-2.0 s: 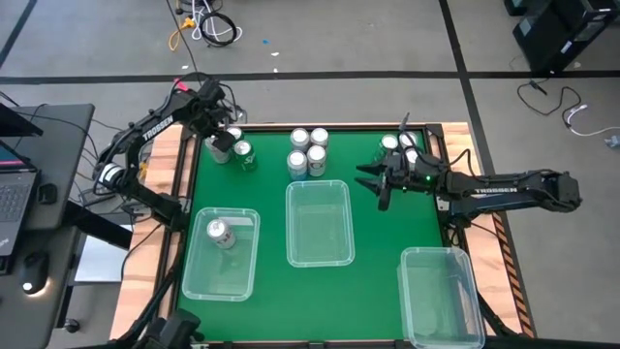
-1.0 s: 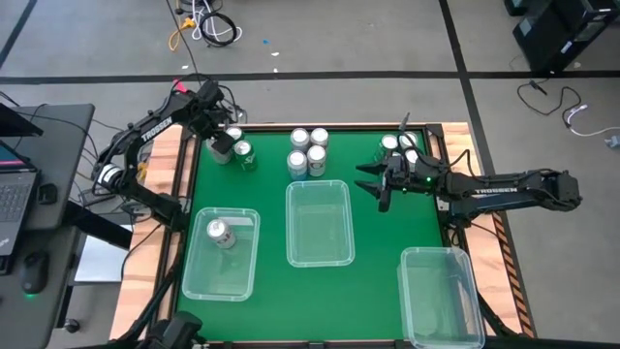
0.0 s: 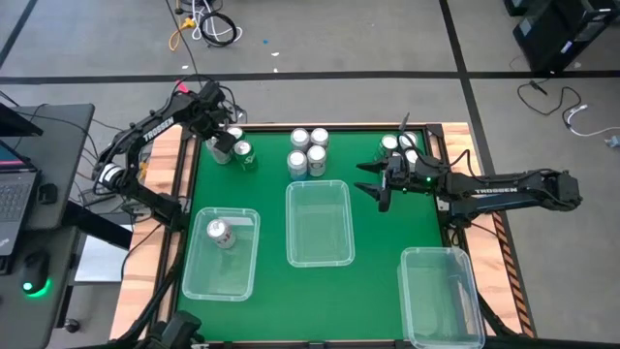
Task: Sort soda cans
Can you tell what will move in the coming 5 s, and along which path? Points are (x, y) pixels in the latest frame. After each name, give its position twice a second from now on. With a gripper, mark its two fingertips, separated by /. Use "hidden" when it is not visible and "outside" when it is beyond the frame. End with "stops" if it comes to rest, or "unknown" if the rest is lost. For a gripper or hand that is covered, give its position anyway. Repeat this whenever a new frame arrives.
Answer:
silver soda can: (219, 149) (219, 149) (216, 144) (225, 125) (242, 137) (248, 184) (251, 238) (237, 262) hidden hidden hidden
silver soda can: (221, 234) (221, 234) (221, 234) (221, 234) (221, 234) (221, 234) (221, 234) (221, 234) (220, 233) (216, 229) (209, 223)
clear plastic bin: (221, 254) (221, 254) (221, 254) (221, 254) (221, 254) (221, 254) (221, 254) (221, 254) (214, 256) (204, 254) (201, 246)
robot's left gripper: (210, 140)/(224, 149) (212, 140)/(226, 149) (207, 138)/(218, 146) (212, 113)/(224, 123) (228, 122)/(238, 135) (249, 162)/(253, 178) (243, 215)/(246, 233) (224, 248)/(230, 265) (201, 242)/(208, 258) (196, 236)/(203, 252) (193, 233)/(199, 248)

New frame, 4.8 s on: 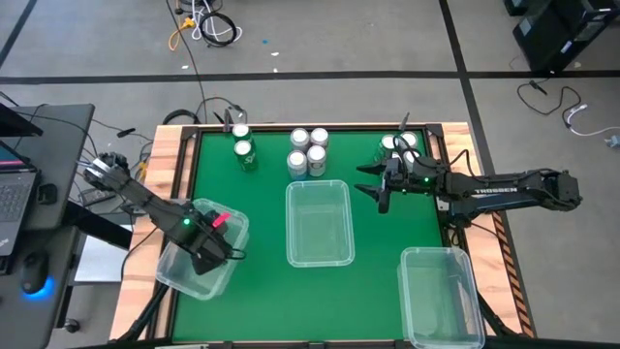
silver soda can: hidden hidden hidden hidden hidden (200, 244) (199, 249) (198, 260) (197, 270) stops
silver soda can: (212, 225) (203, 219) (203, 219) (203, 219) (203, 219) (203, 219) (203, 223) (203, 235) (204, 245) (207, 248) (207, 249)
clear plastic bin: (202, 249) (200, 242) (200, 242) (200, 242) (200, 242) (200, 242) (199, 245) (198, 257) (197, 270) stops
robot's left gripper: (194, 235)/(201, 250) (191, 232)/(199, 250) (189, 232)/(198, 251) (188, 232)/(197, 252) (203, 234)/(207, 246) (224, 195)/(224, 195) (210, 190)/(210, 190) (205, 210)/(205, 210) (216, 222)/(216, 222) (231, 213)/(231, 213) (240, 228)/(240, 232)
robot's right gripper: (354, 185)/(356, 170) (354, 188)/(355, 173) (354, 188)/(355, 173) (354, 189)/(355, 172) (354, 188)/(355, 172) (354, 184)/(355, 174) (354, 180)/(355, 178) (355, 179)/(355, 179) (355, 178)/(355, 178) (354, 179)/(354, 179) (354, 183)/(354, 183)

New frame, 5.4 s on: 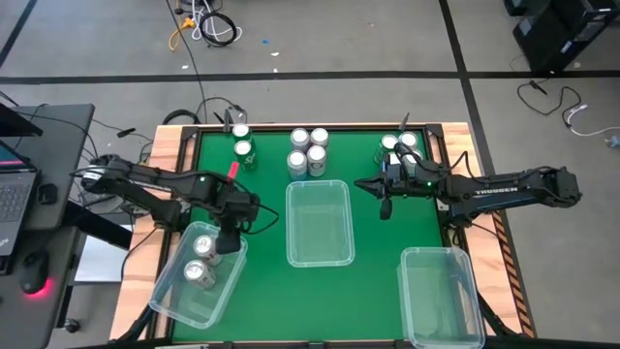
silver soda can: (199, 274) (199, 274) (199, 274) (231, 295) (215, 299) (207, 299) stops
silver soda can: (207, 249) (207, 249) (207, 249) (221, 268) (207, 269) (201, 269) (201, 269) (201, 269) hidden hidden hidden
clear plastic bin: (199, 274) (199, 274) (199, 274) (224, 281) (205, 284) (198, 285) stops
robot's left gripper: (236, 226)/(236, 238) (235, 230)/(234, 242) (235, 229)/(235, 240) (239, 232)/(239, 234) (224, 237)/(224, 240) (219, 238)/(219, 241) (223, 237)/(223, 246) (222, 265)/(222, 265) (209, 275)/(209, 275) (199, 269)/(199, 269) (221, 284)/(221, 284)

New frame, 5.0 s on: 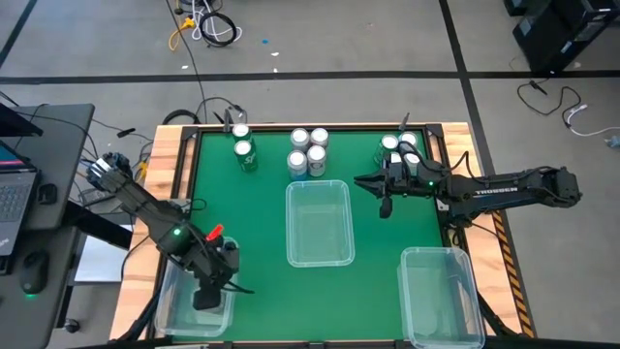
silver soda can: (207, 299) hidden hidden (197, 300) (190, 297) (193, 294) stops
green soda can: (389, 167) (389, 167) (389, 167) (389, 167) (389, 167) hidden hidden (389, 167) (389, 167) (377, 167) (358, 170)
robot's left gripper: (221, 284)/(221, 284) (211, 293)/(211, 293) (192, 281)/(192, 281) (211, 298)/(211, 298) (196, 293)/(196, 293) (226, 262)/(226, 262) (278, 254)/(278, 254) (291, 232)/(291, 232) (288, 220)/(288, 220) (286, 209)/(286, 209) (290, 188)/(290, 188)
robot's right gripper: (354, 181)/(354, 179) (354, 181)/(354, 179) (354, 181)/(354, 179) (354, 181)/(354, 179) (354, 181)/(354, 179) (353, 177)/(354, 174) (377, 159)/(383, 150) (386, 163)/(397, 149) (386, 169)/(397, 154) (379, 178)/(386, 164) (361, 170)/(368, 152)

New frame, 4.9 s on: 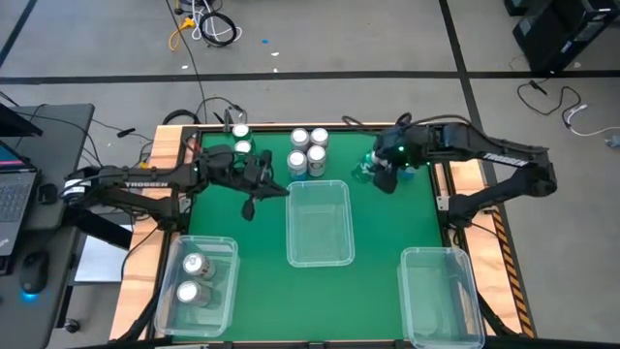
green soda can: (367, 168) (334, 182) (325, 194) hidden hidden (331, 205) stops
robot's left gripper: (290, 193)/(290, 193) (288, 174)/(288, 174) (284, 175)/(284, 175) stops
robot's right gripper: (368, 170)/(375, 153) (331, 190)/(332, 170) (327, 205)/(328, 187) (327, 212)/(327, 194) (326, 213)/(325, 190) (308, 219)/(309, 202) (319, 204)/(319, 203) (318, 205)/(318, 201) (357, 149)/(360, 140) (378, 145)/(387, 131) (381, 151)/(392, 135)

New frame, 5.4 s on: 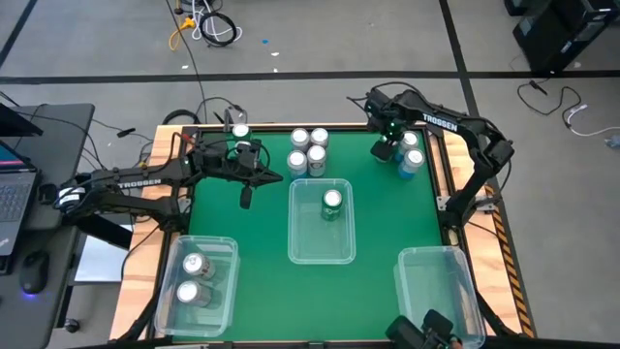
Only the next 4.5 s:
green soda can: (386, 149) (377, 145) (358, 173) (342, 213) hidden hidden hidden hidden hidden (329, 233)
robot's right gripper: (384, 150)/(393, 136) (375, 139)/(385, 128) (358, 166)/(370, 155) (353, 216)/(360, 197) (340, 229)/(338, 209) (335, 232)/(332, 213) (335, 235)/(332, 216) (337, 237)/(334, 213) (329, 236)/(327, 213) (319, 229)/(319, 228)

